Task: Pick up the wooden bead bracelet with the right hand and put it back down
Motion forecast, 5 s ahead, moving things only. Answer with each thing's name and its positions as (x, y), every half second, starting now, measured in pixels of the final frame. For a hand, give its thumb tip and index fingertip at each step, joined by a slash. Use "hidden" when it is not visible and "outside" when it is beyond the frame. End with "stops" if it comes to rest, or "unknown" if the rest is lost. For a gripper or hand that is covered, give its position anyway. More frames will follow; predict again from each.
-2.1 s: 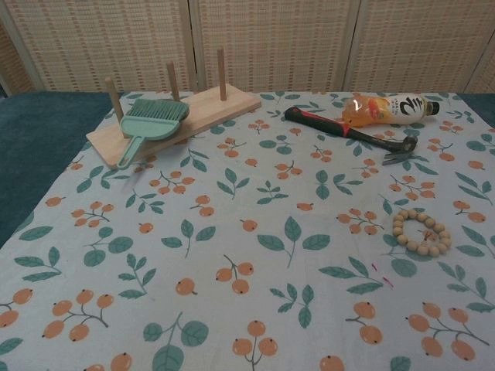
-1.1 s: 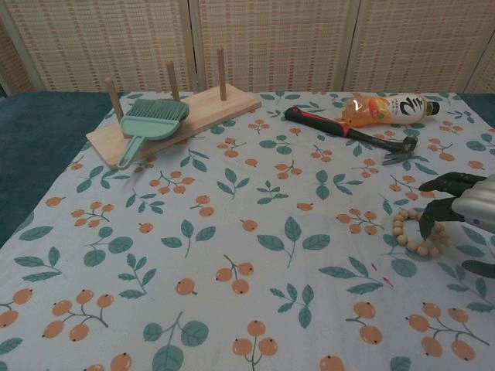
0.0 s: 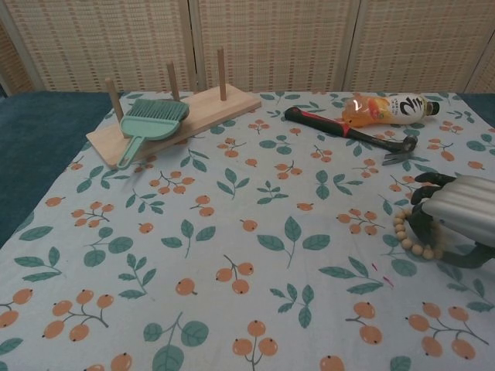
wooden bead bracelet: (420, 233) (426, 229) (422, 218) (429, 225) (419, 193) (394, 161) (389, 158) (391, 158) (407, 163) (426, 164) (429, 163)
right five-fingered robot hand: (437, 255)/(428, 243) (434, 247)/(428, 237) (416, 228)/(414, 219) (424, 233)/(421, 225) (407, 178)/(414, 173) (403, 125)/(385, 150) (422, 94)/(372, 148) (429, 100)/(380, 147) (431, 137)/(412, 152) (445, 137)/(434, 153) (448, 138)/(435, 152)

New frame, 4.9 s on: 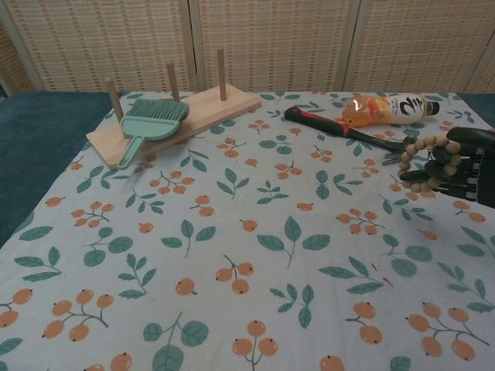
wooden bead bracelet: (429, 164) (426, 161) (430, 167) (428, 169) (428, 170) (422, 171) (422, 173) (421, 175) (427, 171) (423, 171) (396, 183)
right five-fingered robot hand: (447, 135)/(435, 152) (451, 147)/(434, 150) (449, 154)/(432, 157) (450, 155)/(428, 159) (449, 132)/(420, 168) (445, 139)/(418, 167) (441, 149)/(427, 166) (437, 158)/(427, 167) (440, 165)/(426, 164) (432, 179)/(414, 173) (408, 208)/(385, 205)

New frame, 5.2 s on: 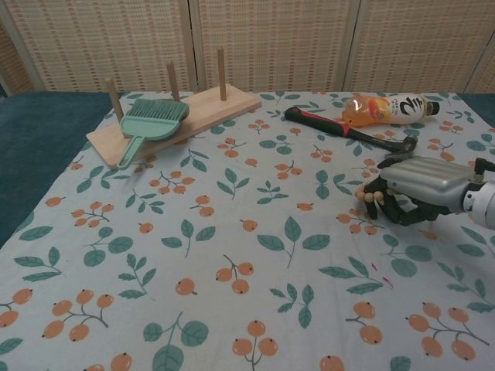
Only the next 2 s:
wooden bead bracelet: (385, 188) (387, 186) (394, 204) stops
right five-fingered robot hand: (398, 220)/(374, 218) (390, 239)/(395, 219) (411, 232)/(396, 189) (416, 209)/(393, 153) outside

